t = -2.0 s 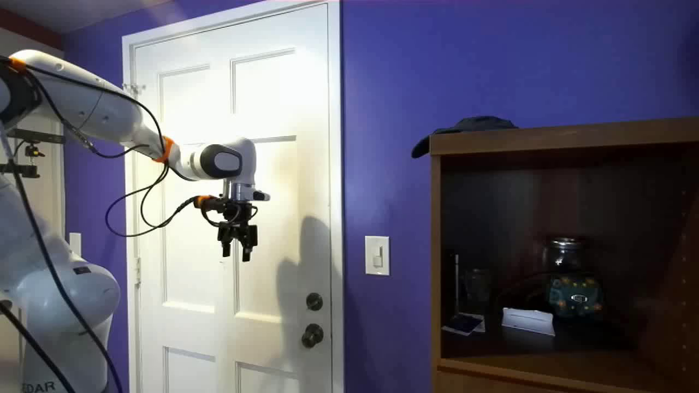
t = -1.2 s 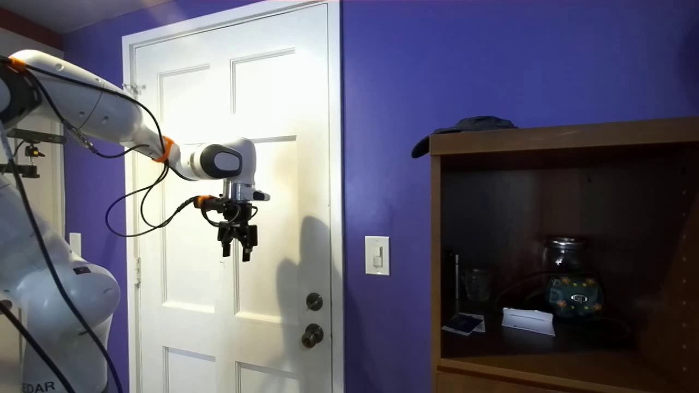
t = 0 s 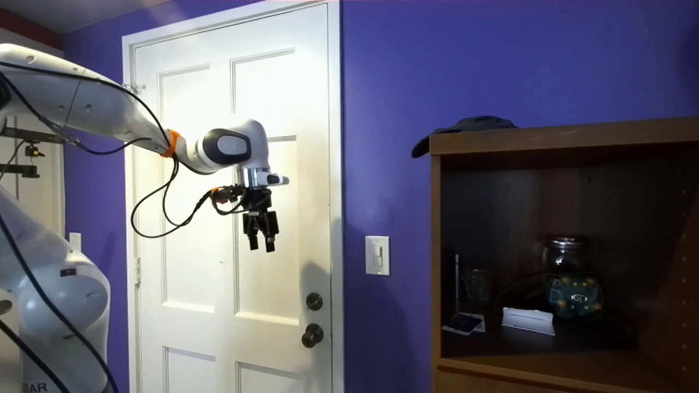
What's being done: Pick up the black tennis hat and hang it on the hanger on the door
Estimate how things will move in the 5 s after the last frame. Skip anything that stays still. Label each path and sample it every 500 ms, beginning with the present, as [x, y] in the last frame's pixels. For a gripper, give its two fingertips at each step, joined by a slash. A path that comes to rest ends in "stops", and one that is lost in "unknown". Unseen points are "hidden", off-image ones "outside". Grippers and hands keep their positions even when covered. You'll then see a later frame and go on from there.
gripper: [272, 251]/[257, 249] [298, 208]/[284, 213] [299, 205]/[285, 211] [337, 181]/[324, 188] [382, 148]/[367, 154] [387, 146]/[373, 151] [415, 121]/[401, 123] [439, 118]/[425, 114] [455, 121]/[439, 116] [473, 127]/[457, 121] [470, 130]/[461, 125]

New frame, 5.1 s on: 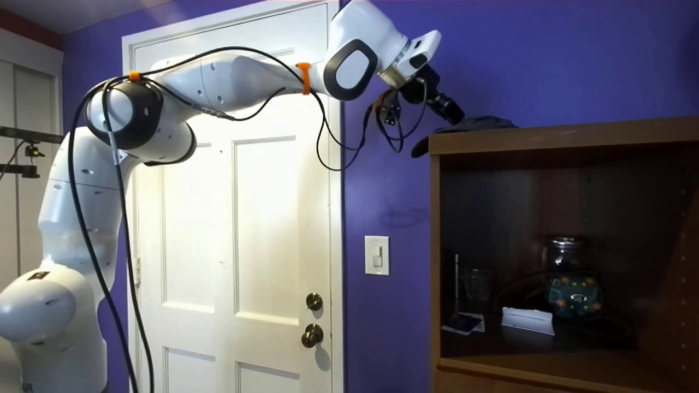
black visor hat: [463, 131] [463, 131] [462, 131] [456, 128] [435, 126] [399, 137] [381, 147] [382, 150] [380, 148] [364, 154] [347, 160]
gripper: [468, 129]/[460, 126] [462, 136]/[460, 135] [458, 141]/[457, 140] [444, 133]/[443, 133] [427, 109]/[426, 108] [400, 98]/[400, 97] [390, 106]/[389, 105] [390, 105]/[389, 105] [390, 105]/[389, 105] [387, 108]/[386, 108] [363, 116]/[363, 116]

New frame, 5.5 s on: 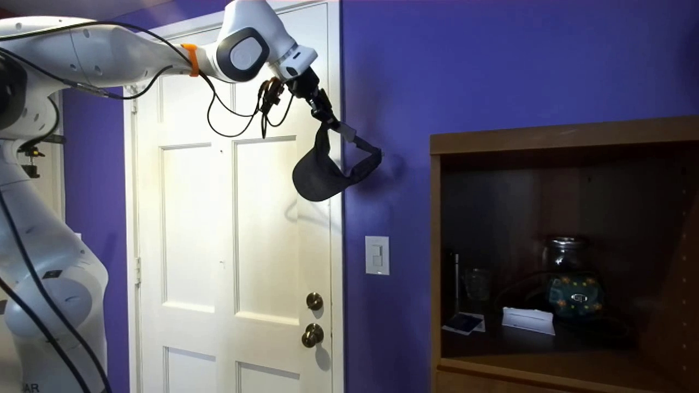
black visor hat: [332, 165] [316, 175] [301, 185] [282, 195] [251, 205] [243, 209] [237, 217] [221, 227] [216, 235] [216, 239] [215, 242]
gripper: [338, 127]/[338, 127] [311, 145]/[311, 145] [310, 146]/[310, 145] [289, 165]/[290, 164] [258, 178]/[259, 177] [250, 182]/[251, 182] [245, 190]/[245, 190] [228, 201]/[228, 200] [221, 210]/[222, 209] [220, 215]/[221, 215] [218, 217]/[219, 216]

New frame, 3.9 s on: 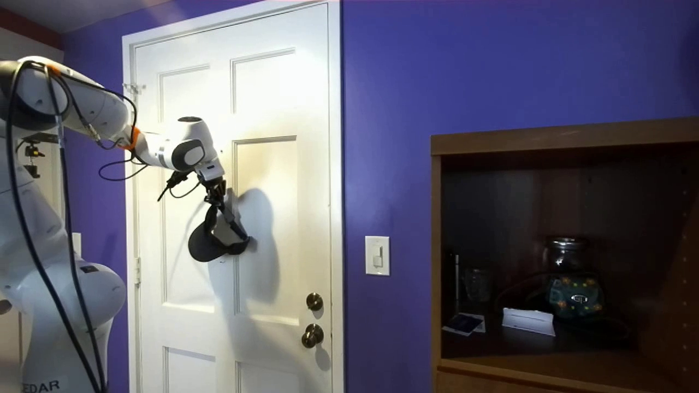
black visor hat: [216, 235] [216, 238] [215, 242] [214, 249] [213, 258] [210, 265] [207, 269] [207, 277] [214, 294] [229, 300] [231, 300]
gripper: [222, 208]/[222, 208] [220, 215]/[221, 214] [219, 216]/[220, 216] [210, 225]/[211, 224] [212, 232]/[213, 232] [212, 236]/[213, 235] [210, 240]/[211, 239] [208, 245]/[210, 241] [204, 252]/[210, 241] [203, 252]/[208, 238] [196, 246]/[198, 234]

